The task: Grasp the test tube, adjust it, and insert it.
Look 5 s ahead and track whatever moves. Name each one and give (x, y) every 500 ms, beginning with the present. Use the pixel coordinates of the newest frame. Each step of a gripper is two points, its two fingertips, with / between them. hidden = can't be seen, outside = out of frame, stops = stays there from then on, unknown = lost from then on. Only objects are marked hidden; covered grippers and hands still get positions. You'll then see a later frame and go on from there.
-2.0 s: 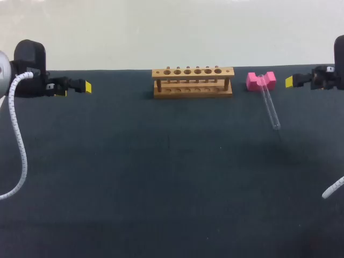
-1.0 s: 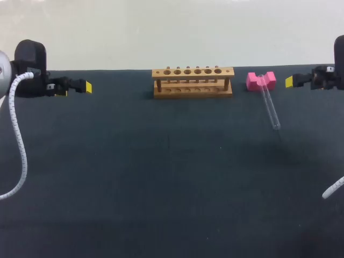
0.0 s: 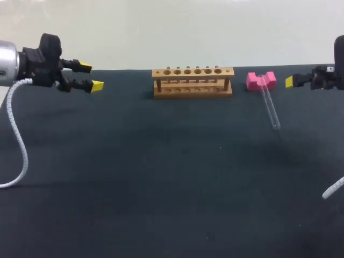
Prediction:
robot's left gripper: (90, 70)/(101, 86) (109, 70)/(116, 86) (118, 71)/(124, 88) stops
robot's right gripper: (287, 85)/(311, 87) (287, 85)/(311, 87) (287, 85)/(311, 87) (287, 85)/(311, 87) (287, 84)/(311, 86) (268, 80)/(294, 83) (261, 80)/(289, 82) (260, 79)/(290, 81) (259, 86)/(289, 87) (254, 90)/(284, 91) (252, 97)/(281, 98)

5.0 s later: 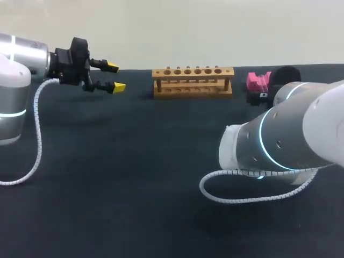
clear glass test tube: (269, 102) (269, 102) (269, 102) (269, 102) (269, 102) (270, 102) (269, 100) (274, 91) (273, 86) (273, 81) (263, 80)
robot's right gripper: (252, 97)/(281, 98) (254, 101)/(282, 101) (257, 103)/(278, 103) (258, 104)/(279, 105) (258, 106)/(277, 106) (266, 106)/(272, 106) (265, 104)/(272, 104) (269, 97)/(276, 97) (267, 87)/(274, 87) (268, 86)/(276, 86) (263, 83)/(270, 83)

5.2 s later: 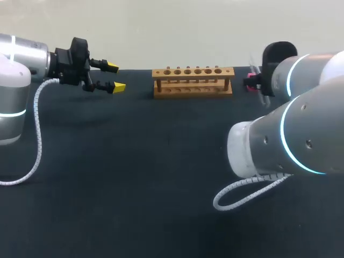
clear glass test tube: (259, 80) (236, 80) (218, 80) hidden hidden hidden hidden (199, 90) (201, 89) (202, 87) (204, 85)
robot's right gripper: (254, 82)/(261, 82) (234, 79)/(241, 79) (217, 79)/(224, 79) (210, 83)/(217, 83) (207, 83)/(214, 84) (202, 86)/(209, 87) (200, 88)/(207, 89) (198, 93)/(205, 93) (197, 93)/(204, 93) (198, 95)/(204, 95) (199, 95)/(205, 95)

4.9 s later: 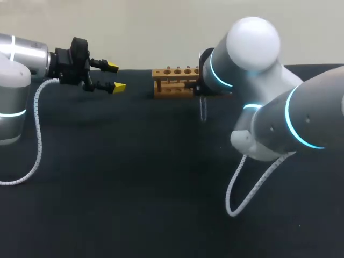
clear glass test tube: (203, 86) (205, 79) (207, 73) (210, 74) (213, 75) (214, 75) (215, 76) (216, 76) (216, 76) hidden (218, 51)
robot's right gripper: (199, 95)/(205, 95) (199, 94)/(205, 95) (203, 83)/(210, 83) (206, 83)/(214, 83) (208, 83)/(215, 83) (210, 83)/(217, 84) (210, 83)/(217, 84) (210, 83)/(217, 84) (212, 77)/(220, 78) (212, 61)/(219, 62) (211, 48)/(218, 48)

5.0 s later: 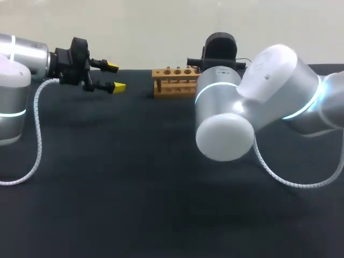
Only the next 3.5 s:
clear glass test tube: (218, 51) (216, 46) (213, 40) (212, 38) (213, 42) (212, 47) (212, 53) (211, 56)
robot's right gripper: (211, 48)/(218, 48) (210, 41)/(217, 41) (208, 39)/(215, 39) (209, 41)/(216, 42) (209, 44)/(216, 44) (208, 49)/(215, 49) (208, 55)/(215, 56) (207, 60)/(214, 61)

